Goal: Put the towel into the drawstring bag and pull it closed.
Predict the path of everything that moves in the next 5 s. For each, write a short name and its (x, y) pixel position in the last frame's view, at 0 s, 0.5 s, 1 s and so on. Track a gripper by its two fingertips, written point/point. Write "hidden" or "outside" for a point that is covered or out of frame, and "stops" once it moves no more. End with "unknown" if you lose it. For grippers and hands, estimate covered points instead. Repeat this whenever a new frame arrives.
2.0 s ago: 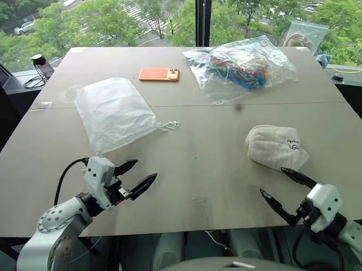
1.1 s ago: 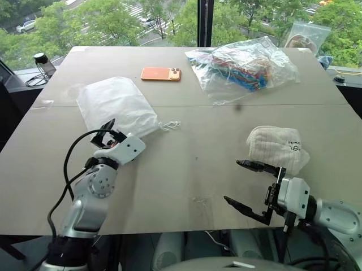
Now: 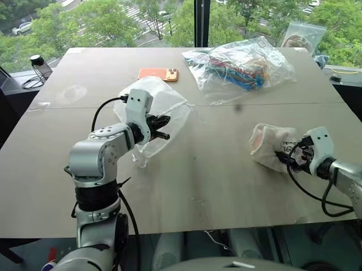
white drawstring bag: (153, 117) (170, 117) (189, 117) (181, 97) (173, 85) (174, 84) (169, 88) (168, 81) (166, 74) (164, 82) (163, 97)
folded cream towel: (277, 148) (254, 150) (202, 146) (200, 137) (197, 120) (198, 116) (191, 110) (192, 104) (192, 98) (187, 104) (180, 112)
left gripper: (170, 117)/(169, 119) (187, 116)/(186, 118) (200, 122)/(198, 124) (196, 133)/(195, 134) (219, 128)/(218, 129) (214, 120)/(213, 122) (216, 107)/(215, 109) (217, 108)/(216, 110) (218, 110)/(217, 112) (213, 114)/(212, 116) (206, 114)/(206, 116)
right gripper: (275, 152)/(276, 156) (253, 152)/(254, 155) (200, 148)/(201, 151) (214, 138)/(214, 141) (204, 120)/(204, 124) (206, 116)/(205, 120) (198, 116)/(197, 119) (201, 109)/(200, 113) (204, 102)/(203, 106) (198, 106)/(197, 110) (190, 112)/(190, 117)

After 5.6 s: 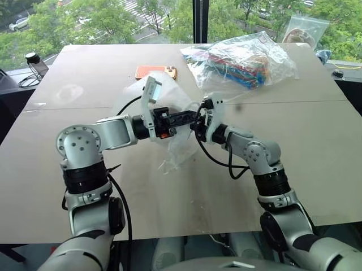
white drawstring bag: (162, 114) (172, 122) (176, 123) (181, 125) (181, 124) (180, 119) (180, 121) (180, 124) stops
folded cream towel: (173, 121) (182, 129) (183, 131) (185, 133) (185, 133) (186, 127) (185, 130) (185, 134) stops
left gripper: (199, 114)/(199, 116) (194, 114)/(193, 115) (196, 116)/(195, 117) (198, 118)/(197, 120) (200, 124)/(199, 126) (200, 119)/(199, 120) (199, 120)/(197, 122) (198, 122)/(196, 124) (197, 126)/(196, 128) stops
right gripper: (181, 119)/(180, 125) (206, 121)/(198, 138) (212, 115)/(201, 135) (225, 114)/(212, 135) (233, 123)/(220, 143) (235, 130)/(222, 149) (235, 121)/(220, 139) (235, 112)/(219, 129) (232, 117)/(216, 123) (243, 112)/(228, 130) (228, 120)/(218, 141)

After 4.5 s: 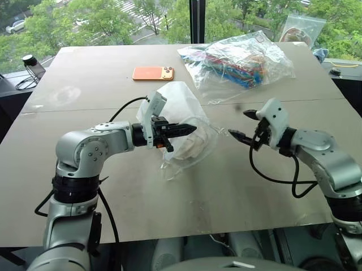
white drawstring bag: (179, 125) (179, 125) (180, 125) (180, 126) (182, 123) (186, 117) (190, 120) (193, 121) (202, 92) (206, 74) (210, 103)
folded cream towel: (183, 136) (183, 136) (184, 136) (184, 137) (185, 133) (186, 128) (193, 130) (197, 130) (204, 97) (207, 84) (210, 109)
left gripper: (197, 128)/(196, 129) (197, 128)/(196, 129) (196, 128)/(195, 130) (196, 129)/(195, 131) (197, 126)/(196, 128) (197, 120)/(196, 122) (198, 135)/(192, 133) (200, 154)/(197, 155) (159, 96)/(158, 98) (111, 47)/(111, 52) (138, 101)/(135, 102)
right gripper: (243, 112)/(228, 130) (228, 120)/(218, 141) (229, 119)/(221, 137) (224, 123)/(222, 132) (229, 121)/(230, 125) (244, 113)/(243, 116) (245, 113)/(243, 116) (244, 113)/(243, 116) (270, 75)/(268, 78) (321, 32)/(319, 35) (296, 97)/(294, 101)

